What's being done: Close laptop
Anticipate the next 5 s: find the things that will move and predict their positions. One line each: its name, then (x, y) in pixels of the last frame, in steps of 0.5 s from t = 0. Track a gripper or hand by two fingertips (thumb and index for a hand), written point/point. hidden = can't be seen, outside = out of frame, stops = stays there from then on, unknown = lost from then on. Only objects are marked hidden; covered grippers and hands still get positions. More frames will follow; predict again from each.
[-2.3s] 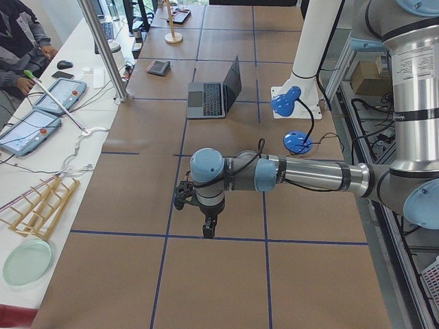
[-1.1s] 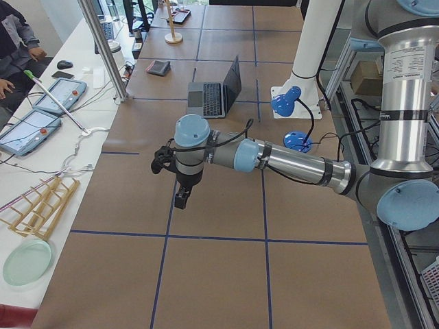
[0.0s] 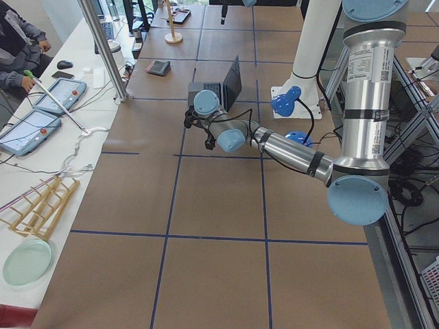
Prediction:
left gripper: (209, 149)/(211, 148) (220, 132)/(222, 131) (232, 115)/(233, 114) (241, 100)/(243, 99) (239, 96)/(241, 95) (238, 92)/(239, 90) (235, 90)/(236, 88) (230, 87)/(231, 86) (222, 86)/(223, 85) (212, 85)/(213, 84) (203, 89)/(205, 88)
right gripper: (222, 25)/(224, 24) (230, 35)/(233, 34) (239, 45)/(241, 45) (247, 54)/(249, 54) (244, 56)/(246, 56) (242, 58)/(244, 57) (238, 56)/(240, 56) (233, 53)/(235, 53) (227, 52)/(229, 52) (219, 53)/(221, 52) (211, 58)/(213, 58)
hand on the right: (41, 47)/(45, 51) (44, 49)/(48, 52) (47, 50)/(52, 54) (48, 50)/(52, 52) (33, 34)/(38, 35) (17, 19)/(24, 17) (23, 27)/(29, 27) (34, 43)/(39, 46) (41, 54)/(45, 57) (45, 60)/(50, 61) (45, 61)/(50, 62)

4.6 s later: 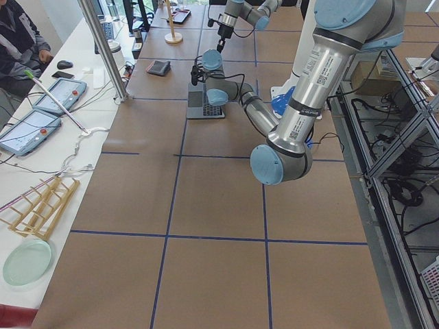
left gripper: (211, 85)/(212, 84) (202, 90)/(204, 89) (195, 97)/(197, 95) (192, 107)/(193, 105) (187, 114)/(189, 113) (179, 134)/(181, 134) (168, 159)/(173, 161) (174, 185)/(179, 186) (186, 210)/(190, 210) (199, 236)/(201, 234) (200, 238)/(202, 236)
right gripper: (217, 53)/(219, 52) (209, 59)/(212, 58) (203, 66)/(205, 65) (198, 73)/(200, 72) (194, 72)/(197, 71) (197, 55)/(199, 54) (202, 31)/(204, 31) (208, 20)/(210, 20) (215, 14)/(217, 14) (223, 8)/(225, 8) (224, 7)/(226, 7)

